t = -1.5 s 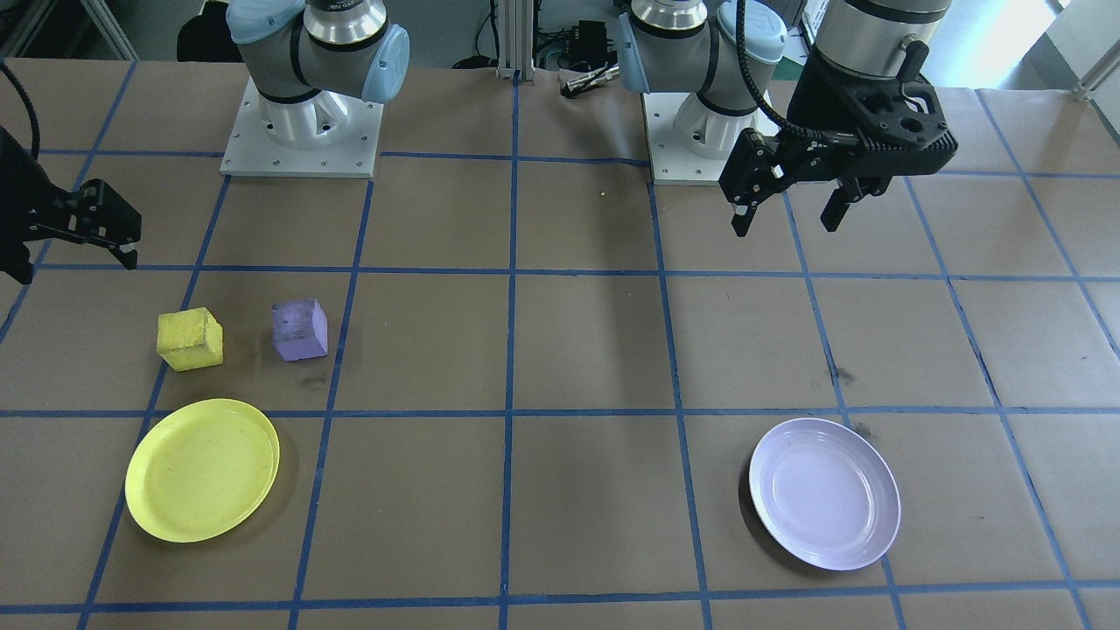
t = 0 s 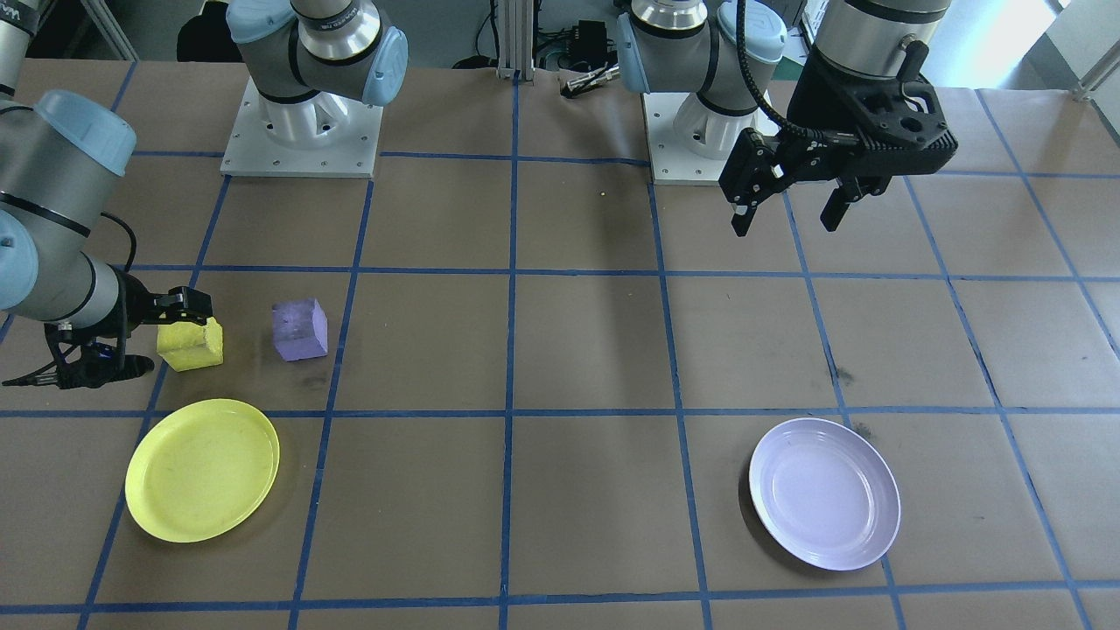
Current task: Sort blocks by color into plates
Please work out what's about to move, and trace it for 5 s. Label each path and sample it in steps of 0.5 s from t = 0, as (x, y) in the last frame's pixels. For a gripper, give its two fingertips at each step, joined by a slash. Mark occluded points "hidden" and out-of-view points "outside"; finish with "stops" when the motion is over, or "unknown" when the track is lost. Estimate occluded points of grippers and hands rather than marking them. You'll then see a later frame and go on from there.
yellow foam block: (189, 338) (189, 338) (186, 339) (174, 341) (163, 344) (153, 363) (146, 387) (167, 421) (188, 456) (191, 462) (192, 464)
robot's right gripper: (203, 319)/(132, 330) (215, 324)/(149, 333) (216, 328)/(166, 334) (197, 332)/(197, 332) (172, 334)/(172, 334) (121, 344)/(121, 344) (144, 373)/(144, 373) (178, 416)/(152, 419) (215, 429)/(140, 441) (211, 394)/(133, 407) (256, 329)/(182, 338)

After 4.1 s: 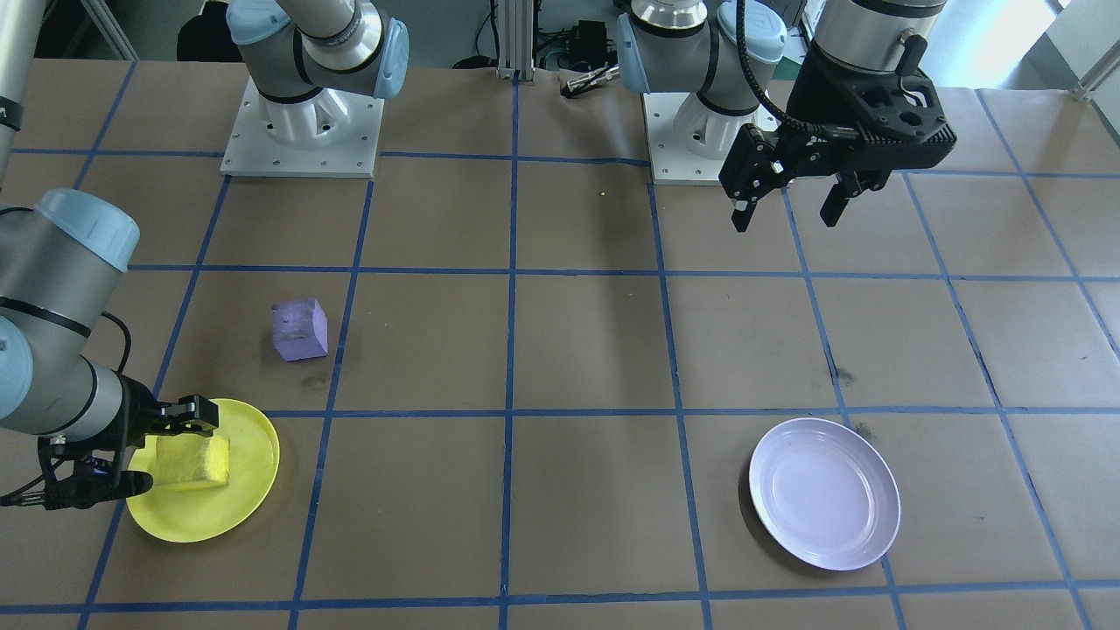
purple foam block: (299, 329) (299, 329) (299, 329) (300, 329) (301, 330) (303, 331) (303, 332) (313, 331) (407, 319) (501, 307) (576, 306)
robot's left gripper: (824, 221)/(741, 226) (824, 221)/(741, 226) (824, 222)/(741, 227) (823, 224)/(741, 229) (823, 223)/(741, 228) (823, 222)/(741, 227) (824, 222)/(741, 227) (824, 223)/(742, 229) (836, 222)/(753, 228) (878, 222)/(795, 230) (907, 224)/(826, 233)
robot's right gripper: (214, 428)/(139, 441) (213, 385)/(135, 397) (265, 325)/(192, 334) (311, 312)/(245, 319) (320, 317)/(277, 323) (307, 319)/(307, 319) (296, 326)/(296, 326) (313, 316)/(313, 316) (405, 304)/(405, 304) (502, 283)/(502, 283) (592, 287)/(592, 287)

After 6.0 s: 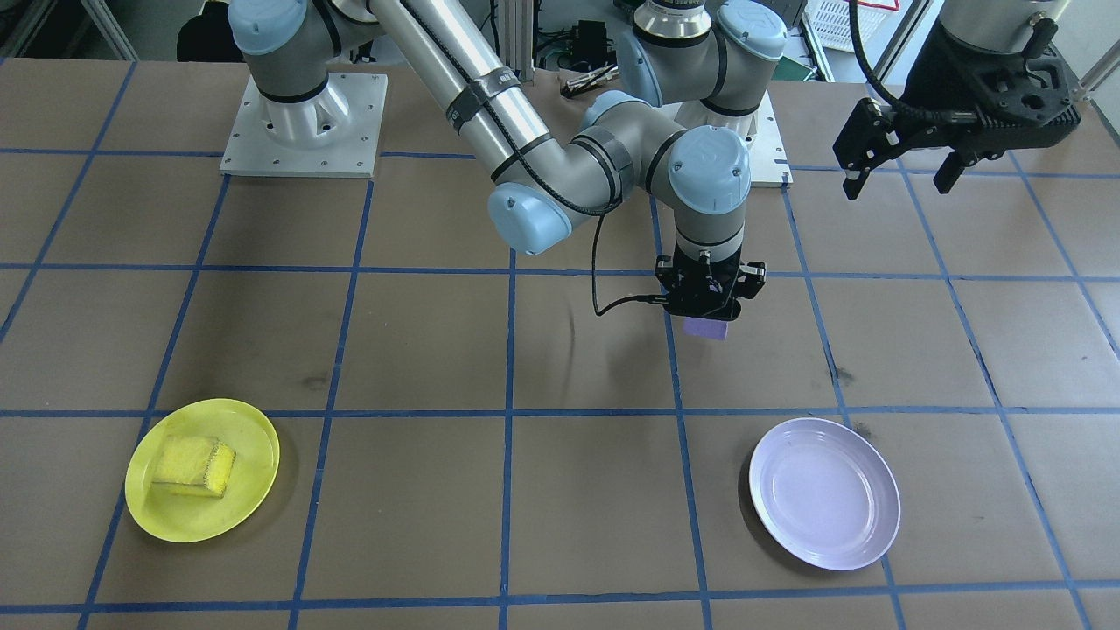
purple foam block: (707, 317) (714, 325) (721, 334) stops
robot's left gripper: (938, 188)/(852, 194) (965, 180)/(882, 190) (979, 181)/(898, 194) (955, 197)/(877, 208) (890, 244)/(834, 266) (862, 291)/(809, 318) (836, 294)/(799, 332) (796, 297)/(748, 334) (787, 335)/(735, 366) (771, 330)/(720, 357) (759, 330)/(710, 354)
robot's right gripper: (736, 299)/(688, 294) (748, 302)/(686, 295) (743, 298)/(678, 293) (666, 302)/(594, 302) (530, 314)/(451, 323) (356, 305)/(263, 321) (262, 254)/(167, 264) (271, 242)/(182, 247) (281, 230)/(195, 236) stops

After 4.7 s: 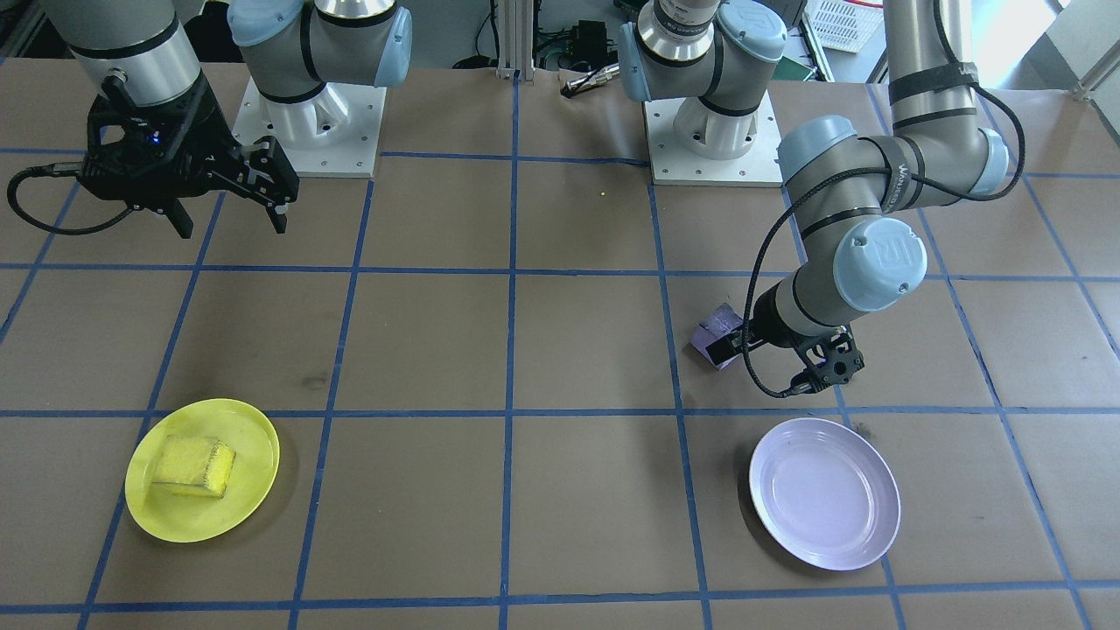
purple foam block: (723, 336) (723, 337) (724, 337) (727, 340) (775, 390) (824, 440) (849, 476) (858, 502) (841, 520) stops
robot's left gripper: (768, 331)/(717, 357) (752, 330)/(710, 351) (731, 341)/(730, 341) (739, 341)/(739, 341) (813, 370)/(813, 370) (860, 450)/(860, 450) (860, 478)/(843, 477) (901, 513)/(828, 504) (907, 516)/(832, 505) (913, 463)/(830, 453) (865, 310)/(770, 306)

